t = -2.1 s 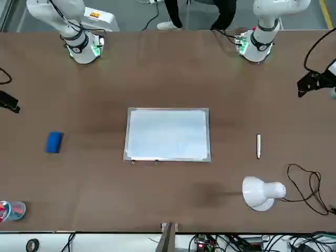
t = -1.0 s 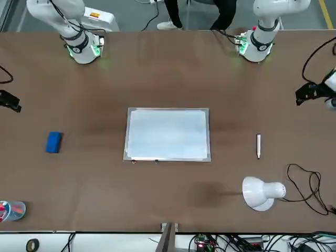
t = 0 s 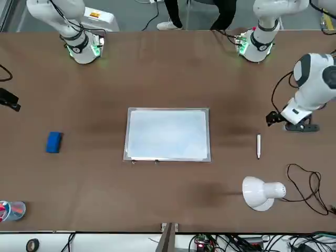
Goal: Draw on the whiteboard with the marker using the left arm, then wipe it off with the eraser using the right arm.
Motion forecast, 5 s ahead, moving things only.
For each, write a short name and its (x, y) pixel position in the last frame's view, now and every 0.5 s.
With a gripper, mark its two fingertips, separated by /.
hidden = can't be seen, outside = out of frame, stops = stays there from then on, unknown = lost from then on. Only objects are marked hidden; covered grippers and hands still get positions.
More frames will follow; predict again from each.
white marker: (258, 146) (258, 146) (258, 146) (258, 146) (258, 146) (258, 146) (259, 146) (255, 146) (234, 141) (201, 132) (164, 123)
right gripper: (269, 126)/(267, 118) (264, 131)/(261, 123) (258, 135)/(258, 129) (255, 138)/(259, 133) (255, 139)/(261, 136) (255, 140)/(261, 138) (256, 140)/(261, 139) (252, 139)/(257, 138) (231, 135)/(236, 133) (197, 128)/(201, 125) (161, 120)/(164, 118)

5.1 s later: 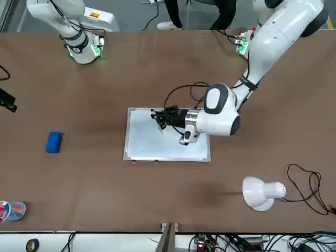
white marker: (157, 121) (147, 122) (142, 124) (141, 123) (141, 123) (142, 124) (143, 125) (144, 127) (145, 129) (147, 130) (149, 131)
left gripper: (15, 112)/(17, 107) (19, 113)/(22, 108) (25, 115)/(27, 110) (27, 115)/(29, 110) stops
right gripper: (153, 118)/(157, 116) (144, 120)/(147, 117) (139, 123)/(142, 119) (138, 122)/(141, 118) (138, 121)/(141, 118) (139, 122)/(143, 118) (140, 123)/(144, 120) (141, 125)/(144, 121) (142, 127)/(145, 124) (144, 128)/(147, 125) (146, 129)/(149, 125)

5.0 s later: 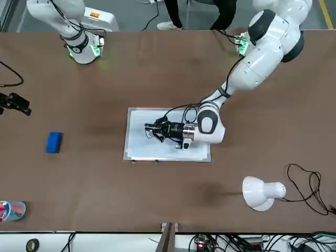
white marker: (149, 131) (151, 132) (154, 134) (158, 134) (163, 135) (168, 135) (190, 137) (216, 139) (243, 141) (255, 143) (256, 142)
left gripper: (29, 115)/(31, 110) (29, 115)/(31, 110) (29, 115)/(31, 110) (30, 117)/(33, 111) (32, 118)/(34, 113) (33, 119)/(35, 114) (35, 126)/(37, 120) (37, 134)/(39, 127) (39, 142)/(41, 134) (48, 145)/(50, 136) (53, 144)/(55, 136)
right gripper: (146, 129)/(149, 125) (148, 131)/(152, 127) (151, 132)/(154, 129) (155, 132)/(159, 129) (159, 132)/(163, 129) (163, 131)/(168, 129) (186, 132)/(190, 129) (213, 132)/(217, 130) (239, 133)/(244, 131) (253, 134)/(257, 132) (254, 134)/(259, 132)

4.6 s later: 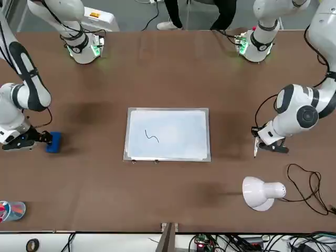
blue eraser: (54, 142) (54, 142) (54, 142) (54, 142) (54, 142) (54, 142) (54, 142) (54, 142) (55, 143) (58, 143) (77, 144)
left gripper: (50, 145)/(52, 136) (54, 144)/(56, 135) (52, 143)/(57, 136) (51, 142)/(59, 136) (49, 141)/(60, 136) (49, 141)/(60, 137) (48, 141)/(61, 137) (48, 140)/(62, 138) (49, 141)/(62, 139) (52, 141)/(65, 140) (70, 142)/(83, 141)
right gripper: (255, 134)/(259, 133) (254, 133)/(258, 132) (254, 133)/(258, 131) (254, 133)/(258, 131) (253, 132)/(258, 131) (252, 133)/(258, 131) (250, 134)/(256, 130) (255, 136)/(257, 129) (274, 136)/(274, 127) (294, 133)/(292, 122) (303, 112)/(300, 99)

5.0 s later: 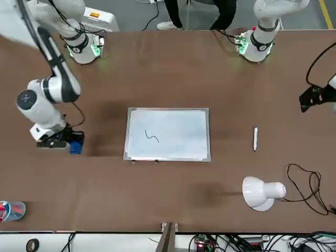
blue eraser: (77, 144) (105, 139) (128, 134) (138, 131) (140, 131) (140, 131) (139, 130) (140, 131) (141, 130) (145, 134) (151, 136)
left gripper: (70, 142)/(83, 141) (99, 137)/(112, 135) (122, 132)/(135, 131) (132, 129)/(145, 128) (134, 129)/(146, 128) (134, 129)/(146, 128) (132, 129)/(145, 128) (134, 129)/(146, 128) (135, 129)/(148, 128) (139, 133)/(152, 132) (144, 135)/(156, 134)
right gripper: (303, 112)/(300, 99) (305, 97)/(303, 83) (306, 85)/(304, 72) (304, 82)/(303, 68) (303, 82)/(302, 69) (301, 84)/(300, 70) (301, 84)/(300, 71) stops

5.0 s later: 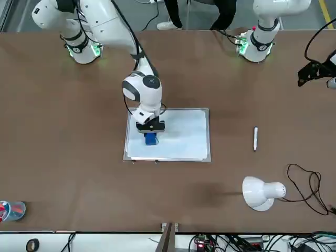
blue eraser: (151, 136) (156, 137) (159, 137) (152, 135) (143, 133) (141, 133) (140, 133) (141, 135) (145, 136) (152, 138) (160, 139)
left gripper: (144, 135)/(156, 134) (150, 135)/(162, 135) (153, 135)/(166, 135) (146, 134)/(159, 134) (136, 132)/(149, 132) (134, 132)/(147, 132) (134, 133)/(146, 132) (135, 134)/(147, 134) (138, 135)/(151, 135) (146, 137)/(159, 137) (154, 138)/(166, 138)

